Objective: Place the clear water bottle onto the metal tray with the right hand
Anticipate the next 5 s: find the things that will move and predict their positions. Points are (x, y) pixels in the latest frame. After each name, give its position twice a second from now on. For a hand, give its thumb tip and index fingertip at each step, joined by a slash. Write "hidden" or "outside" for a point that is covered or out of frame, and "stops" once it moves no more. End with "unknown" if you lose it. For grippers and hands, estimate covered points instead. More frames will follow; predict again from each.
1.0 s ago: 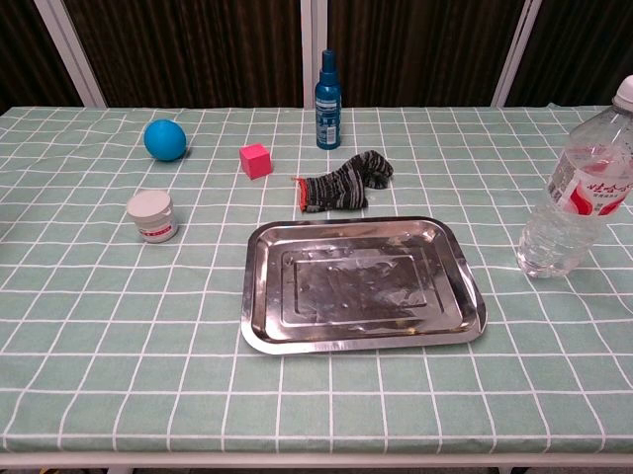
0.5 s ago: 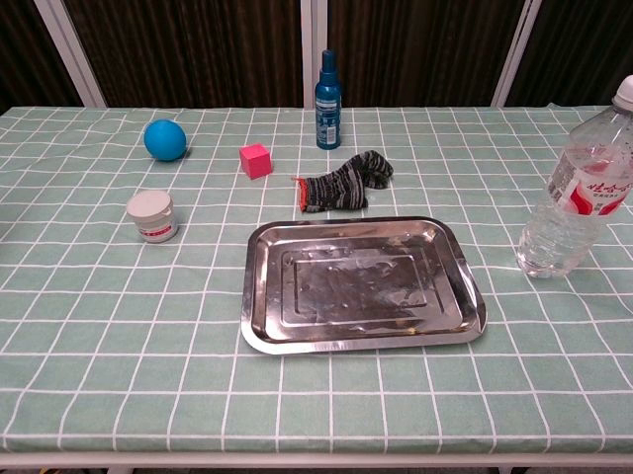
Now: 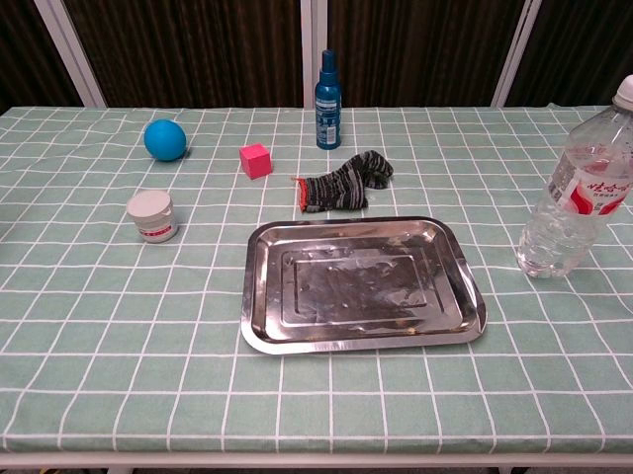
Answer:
clear water bottle with red and white label: (584, 188) (581, 186) (569, 160) (564, 86) (578, 100) (542, 63) (495, 101) (521, 101) (481, 106) (444, 155) (398, 198)
right robot hand: outside (570, 224)/(545, 143) (530, 198)/(522, 172) (523, 115)/(516, 95) (534, 134)/(531, 114) (501, 87)/(498, 67) (449, 137)/(447, 117) (475, 135)/(471, 114) (434, 143)/(432, 121) (402, 199)/(399, 174) (401, 241)/(387, 192)

